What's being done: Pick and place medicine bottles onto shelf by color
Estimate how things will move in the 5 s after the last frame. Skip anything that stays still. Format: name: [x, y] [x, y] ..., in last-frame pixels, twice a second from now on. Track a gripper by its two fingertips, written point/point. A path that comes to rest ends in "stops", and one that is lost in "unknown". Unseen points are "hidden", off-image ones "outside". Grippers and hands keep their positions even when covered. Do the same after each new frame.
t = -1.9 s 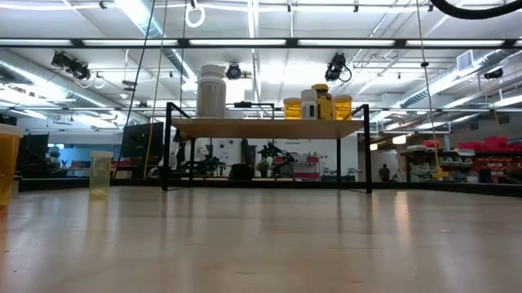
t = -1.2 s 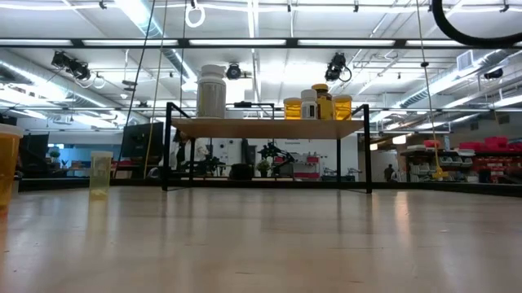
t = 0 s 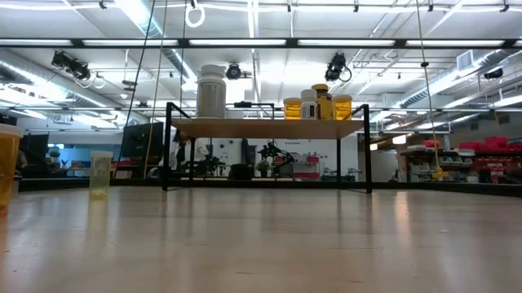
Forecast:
pale yellow translucent vial: hidden hidden [457, 100] [455, 133] [453, 161] [453, 162] [424, 141] [375, 106] [340, 76] [344, 94] [337, 99]
robot's right gripper: outside outside [447, 83]/[449, 91] [461, 131]/[461, 135] [458, 156]/[457, 159] [456, 156]/[456, 160] [452, 156]/[452, 160] [369, 125]/[375, 132] [336, 70]/[343, 75] [341, 88]/[347, 91] [334, 93]/[339, 96]

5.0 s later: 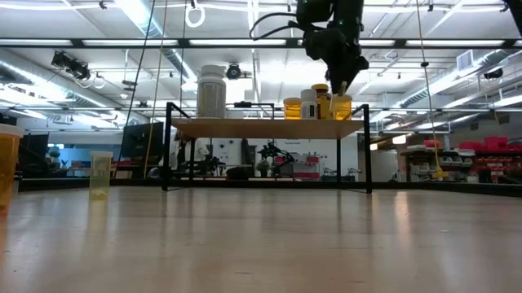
pale yellow translucent vial: [337, 99] [333, 96] [325, 67] [309, 78] [297, 88] [302, 93] [303, 94] [301, 94] [308, 104] [307, 107] [305, 107]
small white medicine bottle: [309, 105] [309, 105] [309, 105] [310, 105] [312, 105] [314, 105] [315, 105] [316, 105] [325, 106] stops
robot's right gripper: [334, 93]/[339, 96] [330, 90]/[335, 93] [321, 62]/[326, 67] [296, 73]/[302, 78] [290, 84]/[296, 88] [295, 89]/[300, 93] [298, 91]/[303, 94] [297, 90]/[302, 93] [306, 103]/[311, 105] [299, 103]/[304, 106] [297, 102]/[304, 106]

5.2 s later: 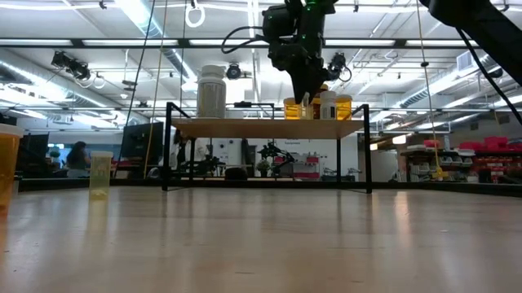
robot's left gripper: outside outside outside outside outside [86, 71]/[78, 34] [56, 99]/[58, 74] outside/[7, 64] outside outside outside
robot's right gripper: [297, 102]/[305, 106] [298, 93]/[306, 98] [306, 69]/[314, 76] [292, 27]/[295, 42] [298, 92]/[293, 105] [354, 80]/[343, 104] [403, 105]/[379, 124] [428, 128]/[397, 142] [433, 116]/[399, 133] stops

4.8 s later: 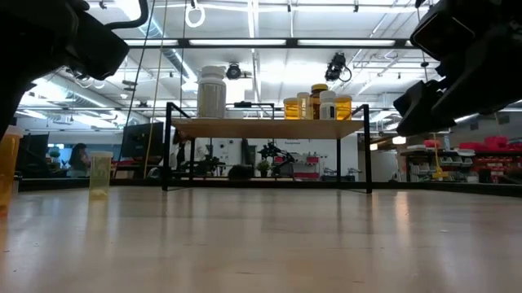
amber pill bottle with white cap: [2, 170] [2, 170] [2, 170] [12, 168] [64, 149] [144, 118] [206, 93] [227, 85] [234, 78] [237, 70] [239, 74]
robot's left gripper: outside outside outside outside [57, 140]/[65, 133] [137, 119]/[150, 109] [200, 92]/[213, 83] [224, 83]/[237, 75] [225, 86]/[236, 80] [229, 80]/[239, 73] [247, 71]/[256, 64]
robot's right gripper: [431, 117]/[398, 134] [431, 118]/[399, 134] [432, 120]/[399, 136] [434, 120]/[401, 136] [438, 128]/[405, 143] [447, 132]/[411, 148] [447, 133]/[412, 149] [447, 133]/[411, 149] [441, 132]/[411, 151] [428, 129]/[406, 150] [429, 130]/[406, 151]

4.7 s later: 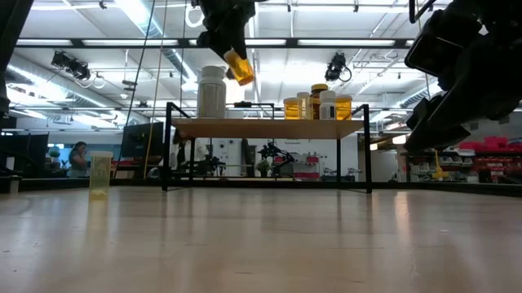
amber pill bottle with white cap: [238, 67] [240, 79] [241, 91] [242, 101] stops
robot's left gripper: [234, 68]/[243, 60] [250, 87]/[259, 82] [243, 93]/[251, 90] [238, 100]/[246, 97] [237, 101]/[246, 98] [237, 102]/[246, 100] [242, 96]/[251, 93] [242, 84]/[252, 80] [239, 51]/[250, 41] [215, 39]/[224, 26] [118, 84]/[122, 84]
robot's right gripper: [428, 129]/[406, 150] [431, 131]/[408, 152] [432, 138]/[409, 157] [432, 138]/[409, 157] [432, 138]/[410, 157] [439, 136]/[414, 156] [439, 136]/[415, 157] [457, 134]/[429, 156] [452, 137]/[426, 155] [466, 136]/[437, 155] [465, 132]/[436, 153]

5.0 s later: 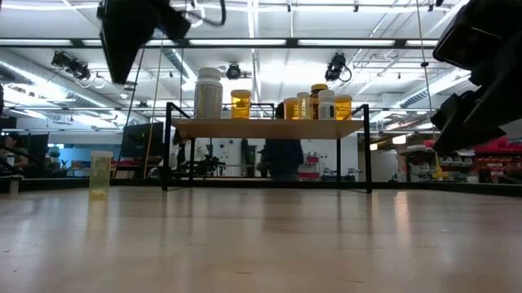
pale yellow translucent vial: [100, 176] [100, 176] [100, 176] [100, 176] [100, 176] [100, 176] [100, 176] [101, 174] [101, 170] [138, 142] [195, 96]
robot's left gripper: [118, 84]/[122, 84] [107, 126]/[111, 131] [96, 154]/[102, 158] [96, 169]/[101, 174] [96, 170]/[102, 174] [98, 170]/[101, 173] [100, 171]/[103, 174] [100, 171]/[103, 173] [97, 171]/[99, 173] [133, 147]/[136, 145] [205, 88]/[208, 84]
robot's right gripper: [465, 132]/[436, 153] [458, 126]/[431, 148] [459, 126]/[431, 149] [459, 126]/[431, 149] [459, 126]/[431, 149] [459, 126]/[431, 149] [459, 126]/[431, 149] [459, 126]/[431, 148] [453, 127]/[427, 148] stops

